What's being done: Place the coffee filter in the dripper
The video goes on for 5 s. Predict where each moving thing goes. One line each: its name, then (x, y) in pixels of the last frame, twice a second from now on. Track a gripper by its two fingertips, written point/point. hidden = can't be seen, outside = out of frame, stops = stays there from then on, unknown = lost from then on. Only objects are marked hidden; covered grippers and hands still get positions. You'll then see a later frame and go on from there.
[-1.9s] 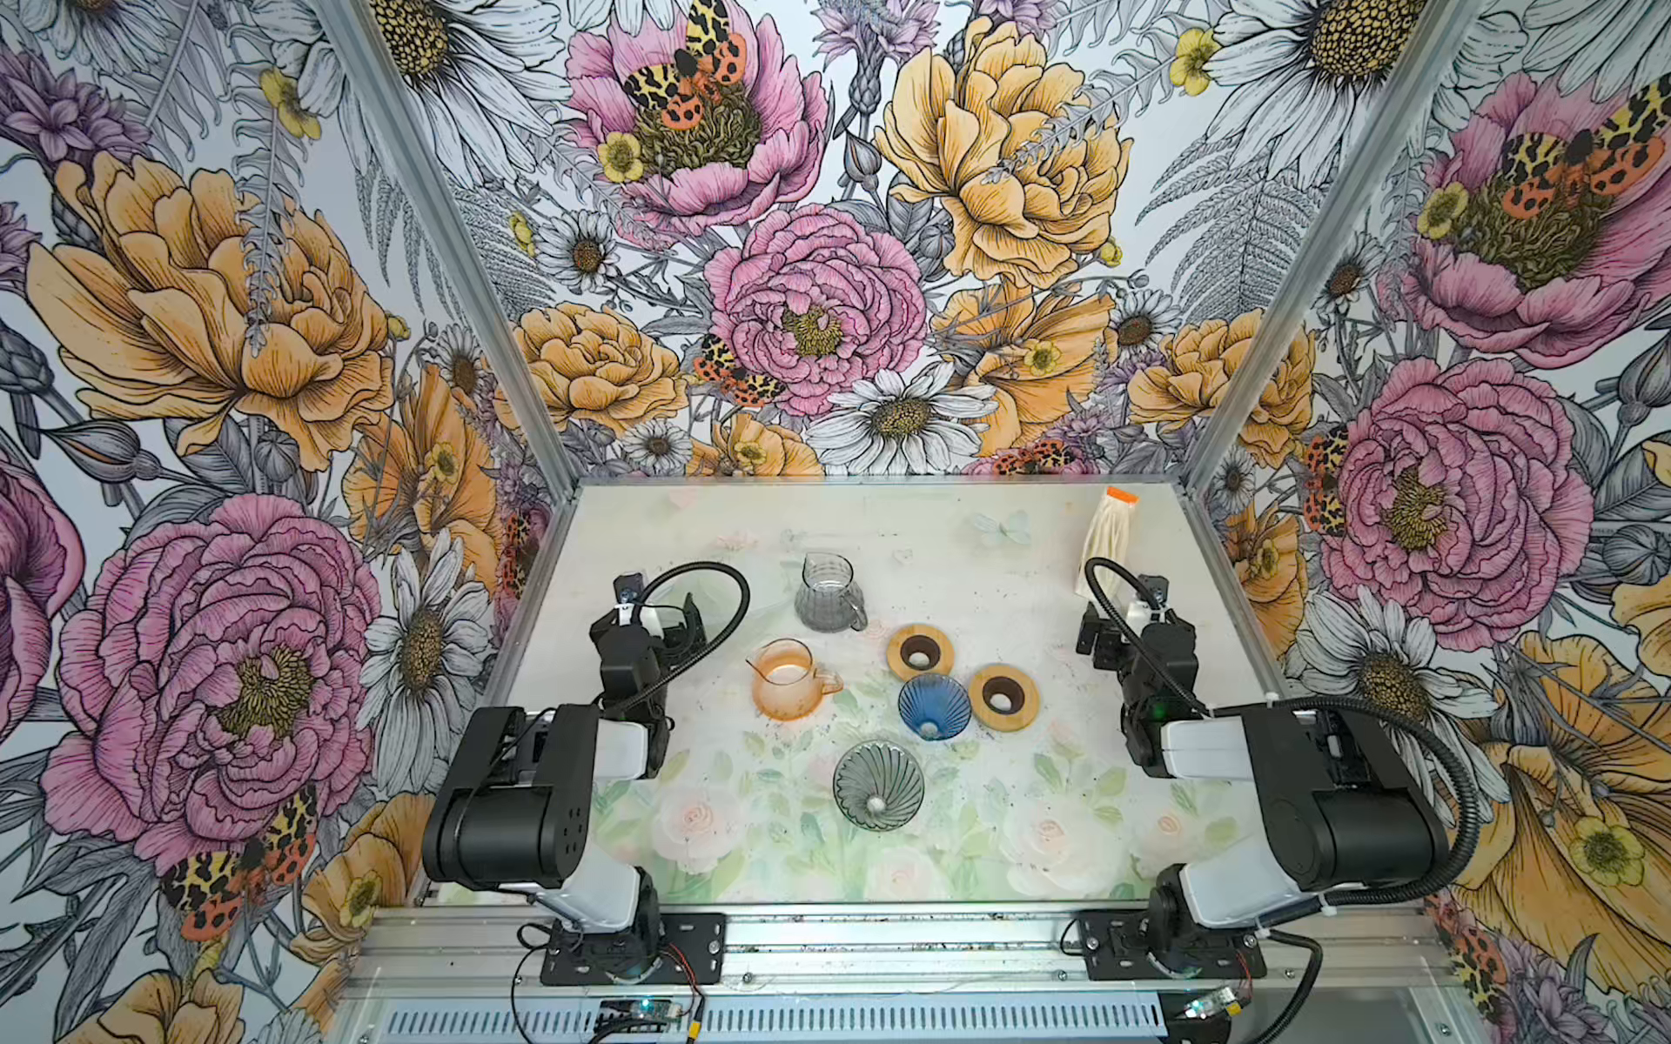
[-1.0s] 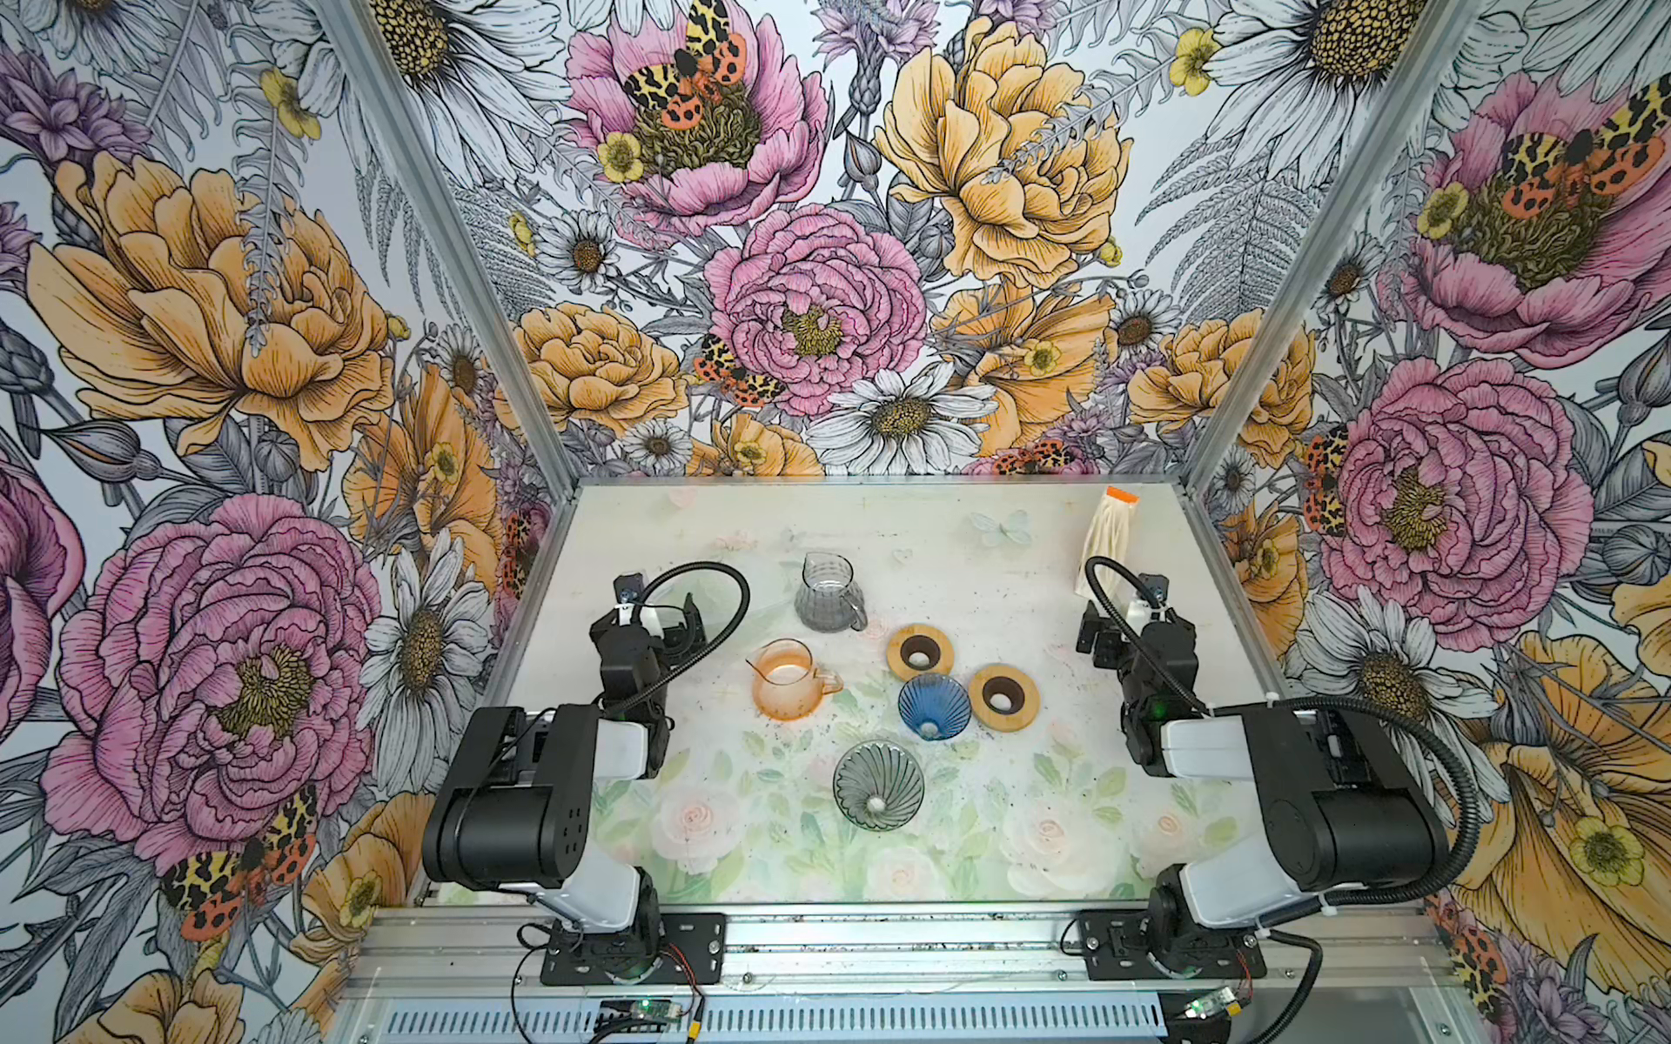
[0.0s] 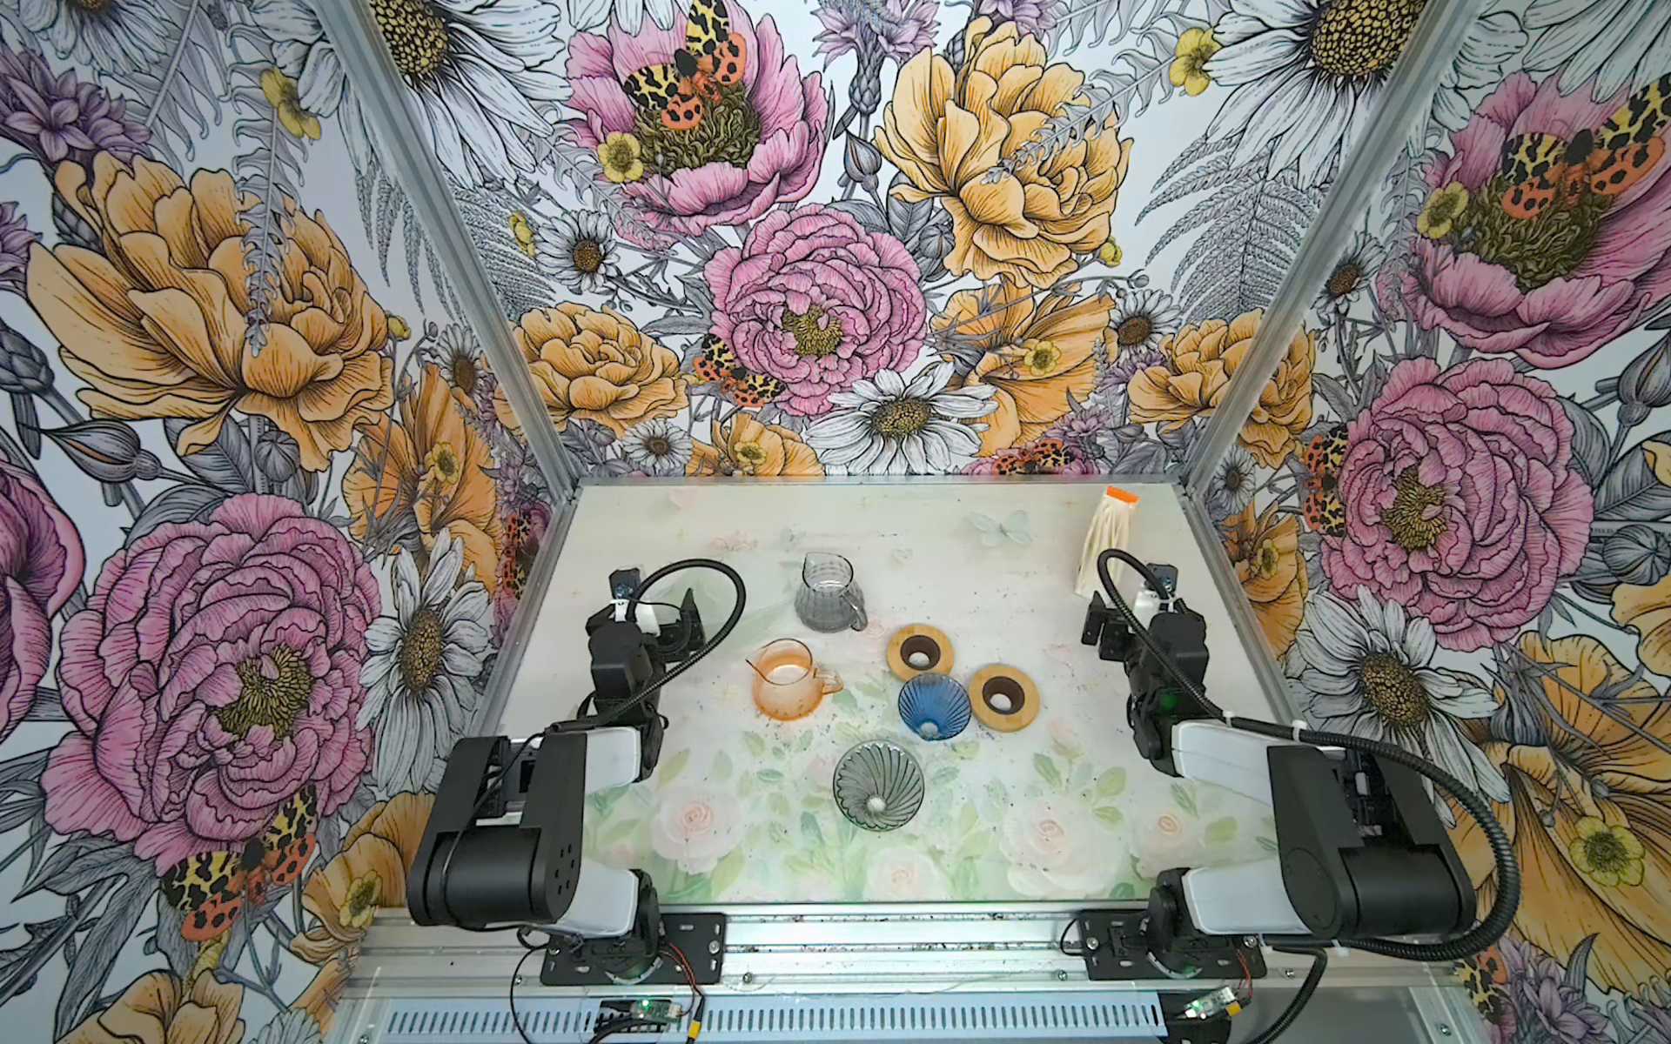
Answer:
robot's left gripper: (626, 601)/(691, 594) (628, 566)/(698, 561) (646, 581)/(717, 573) (710, 626)/(777, 623) (738, 631)/(802, 631) (751, 625)/(814, 625) (756, 619)/(818, 619) (763, 619)/(823, 618) stops
robot's right gripper: (1098, 596)/(1166, 604) (1093, 552)/(1164, 556) (1052, 552)/(1120, 545) (1024, 587)/(1085, 578) (1027, 649)/(1068, 666) (1022, 690)/(1055, 711) (1011, 687)/(1035, 705) (1008, 691)/(1026, 704) (1012, 693)/(1025, 701) (1013, 688)/(1024, 696) (1027, 657)/(1029, 658)

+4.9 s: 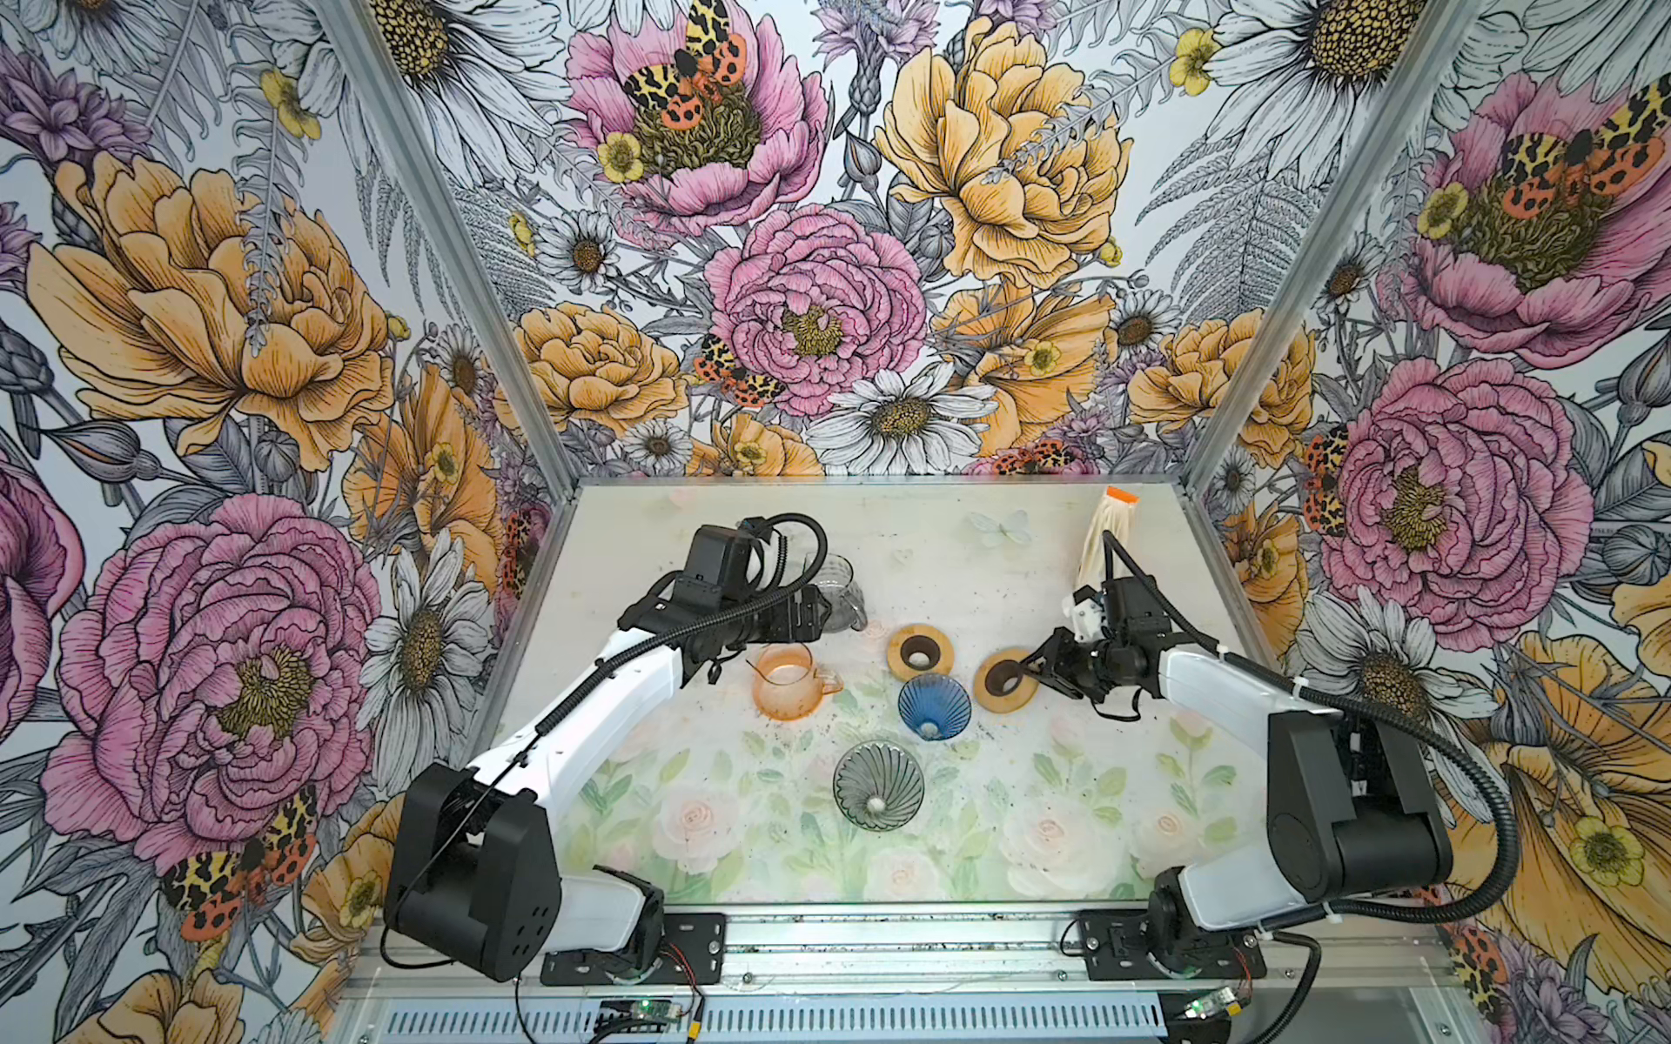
wooden ring holder: (1005, 679) (1016, 654) (1010, 618) (952, 589) (862, 587) (812, 613) (786, 639) (786, 650) stops
robot's left gripper: (769, 611)/(829, 609) (771, 598)/(831, 597) (770, 596)/(830, 594) (724, 586)/(786, 580) (683, 605)/(746, 593) (673, 616)/(737, 602) stops
robot's right gripper: (1021, 667)/(1030, 673) (1035, 631)/(1039, 634) (1030, 612)/(1034, 614) (975, 560)/(979, 561) (884, 571)/(887, 573) (833, 597)/(835, 599) (808, 621)/(810, 624) (807, 633)/(810, 636) (804, 632)/(810, 639) (805, 636)/(813, 645) (810, 649)/(819, 658)

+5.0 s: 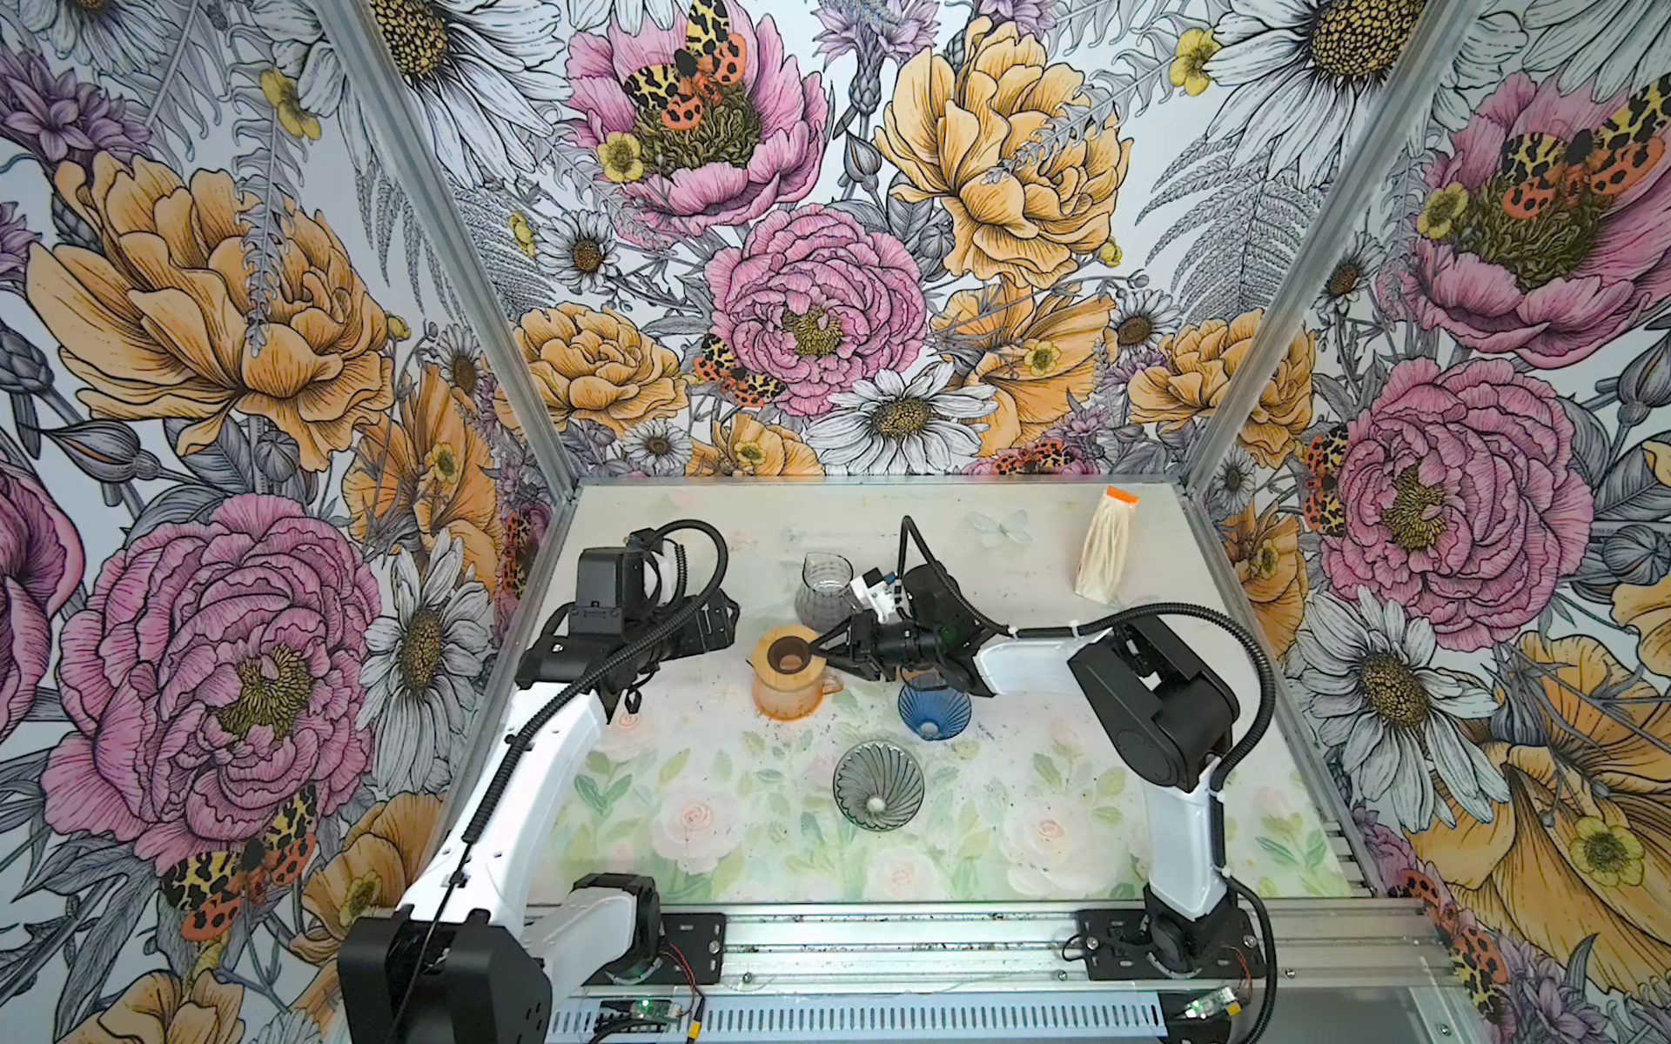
robot's left gripper: (672, 624)/(736, 610) (675, 625)/(739, 611) (681, 622)/(744, 611) (689, 606)/(753, 601) (703, 608)/(767, 605) (708, 612)/(771, 609) (706, 631)/(769, 628) stops
robot's right gripper: (810, 649)/(819, 658) (810, 648)/(822, 658) (818, 638)/(838, 644) (876, 631)/(904, 632) (921, 652)/(952, 648) (918, 717)/(949, 706) (910, 775)/(936, 764) (897, 773)/(919, 766) (895, 771)/(908, 767) stops

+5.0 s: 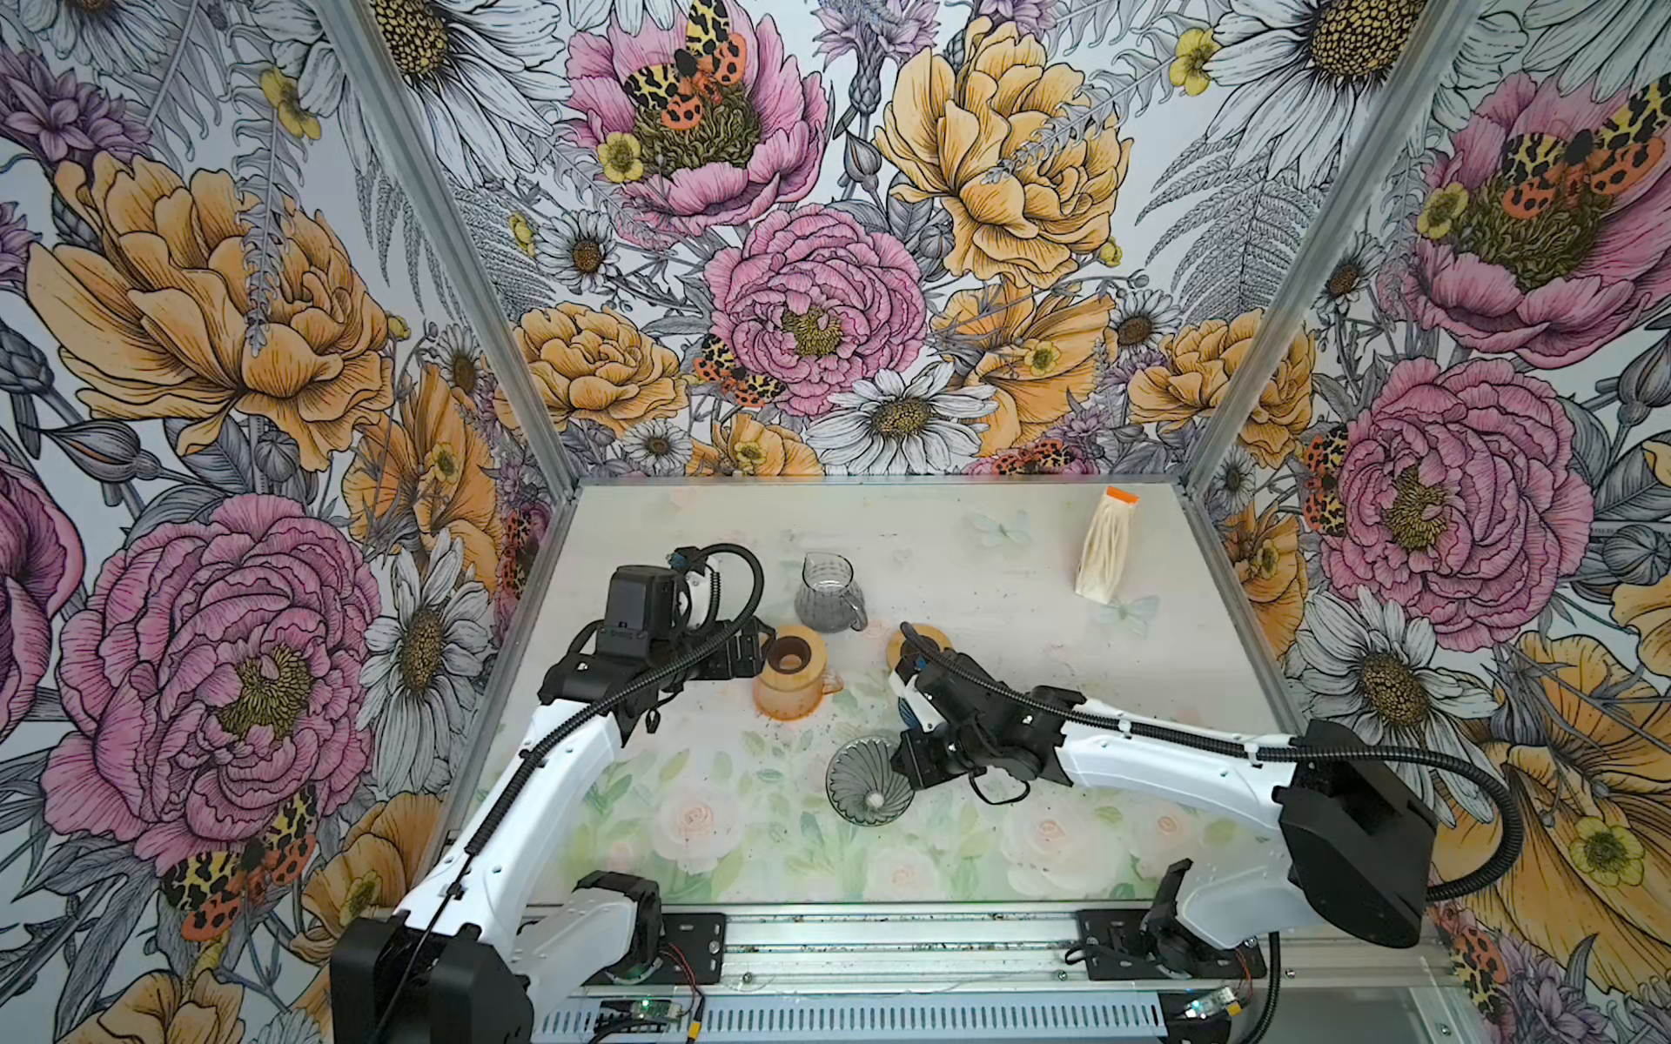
grey ribbed glass dripper: (869, 780) (852, 752) (828, 679) (798, 647) stops
robot's left gripper: (712, 638)/(773, 636) (711, 627)/(773, 624) (704, 607)/(766, 602) (681, 594)/(744, 585) (680, 594)/(743, 585) (681, 595)/(744, 586) (699, 602)/(759, 595) (710, 609)/(764, 603) (739, 621)/(776, 619) (758, 631)/(779, 630) (781, 651)/(799, 651)
robot's right gripper: (894, 764)/(898, 763) (876, 733)/(879, 732) (850, 657)/(853, 656) (820, 630)/(823, 629) (814, 622)/(817, 621) (815, 621)/(817, 621) (817, 630)/(824, 629) (819, 639)/(831, 638) (810, 625)/(823, 623) (811, 628)/(824, 626) (825, 635)/(838, 633)

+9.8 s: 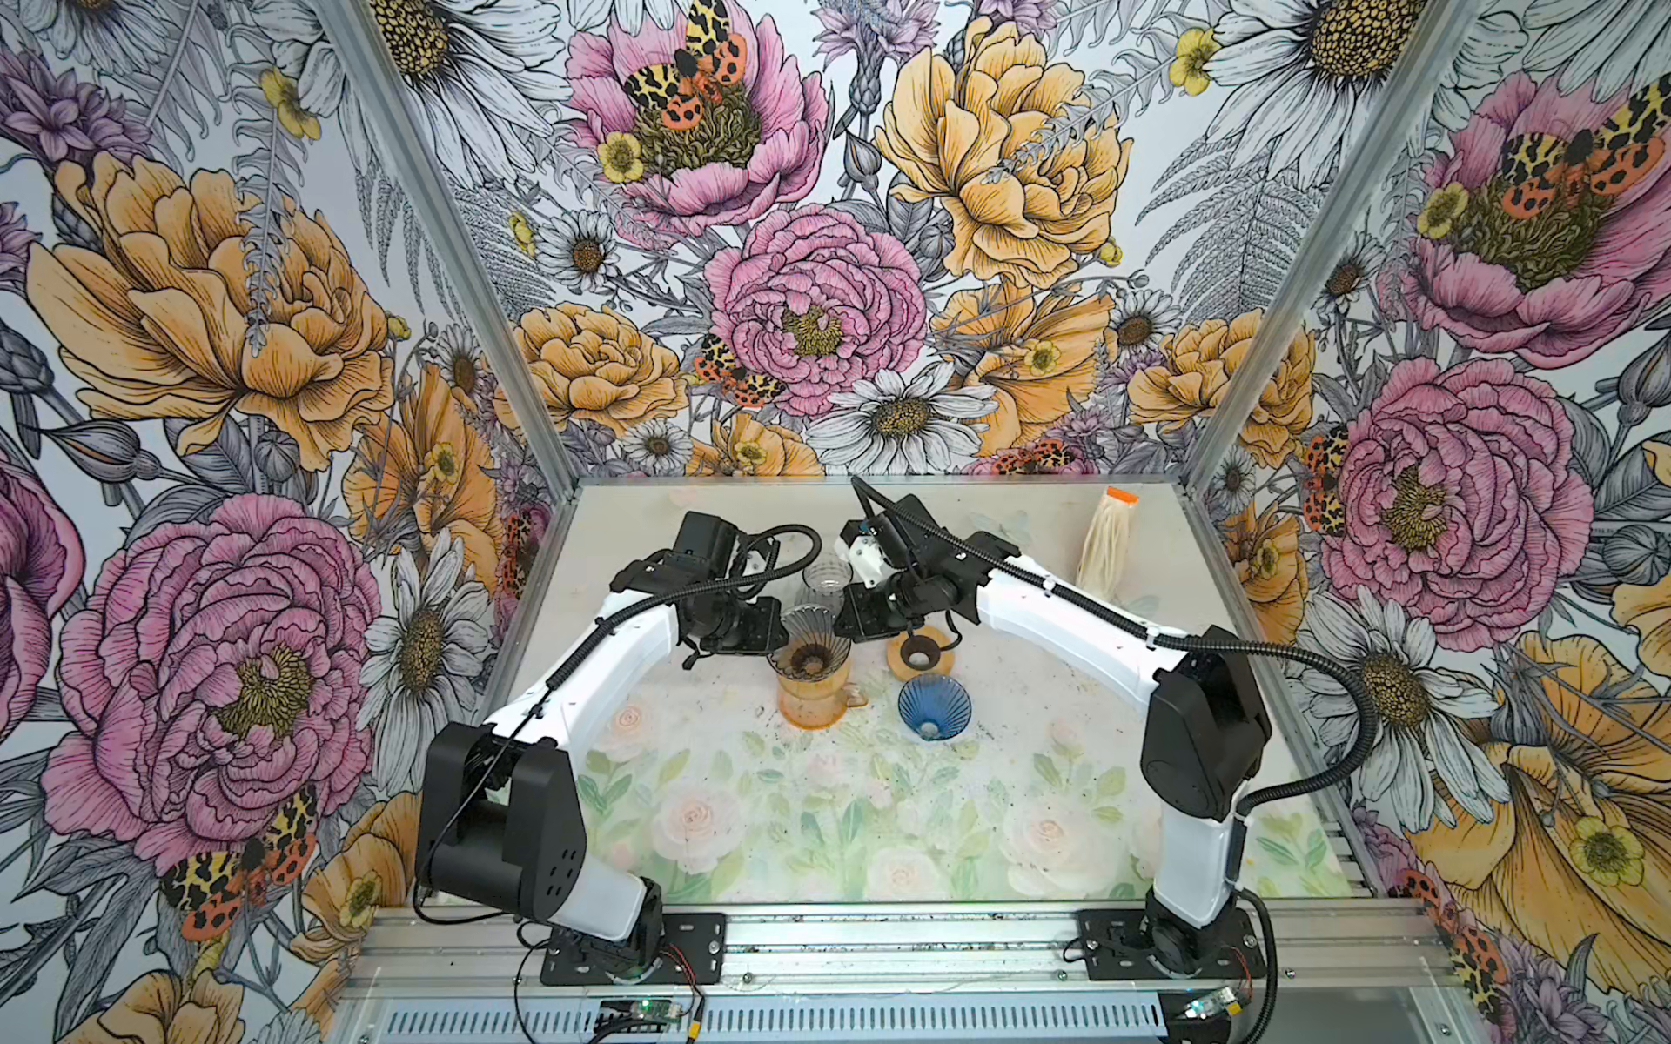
robot's left gripper: (779, 640)/(786, 640) (784, 639)/(789, 639) (787, 639)/(791, 639) (787, 641)/(791, 641) (787, 641)/(794, 641) (782, 638)/(798, 637) (772, 604)/(800, 604) (776, 601)/(824, 606) (756, 594)/(816, 598) stops
robot's right gripper: (835, 632)/(840, 631) (838, 632)/(842, 631) (839, 633)/(843, 633) (838, 634)/(841, 634) (836, 636)/(842, 635) (833, 634)/(848, 631) (859, 599)/(878, 593) (1006, 540)/(1029, 537) (1089, 566)/(1107, 566) (1115, 568)/(1127, 570) (1115, 552)/(1126, 554)

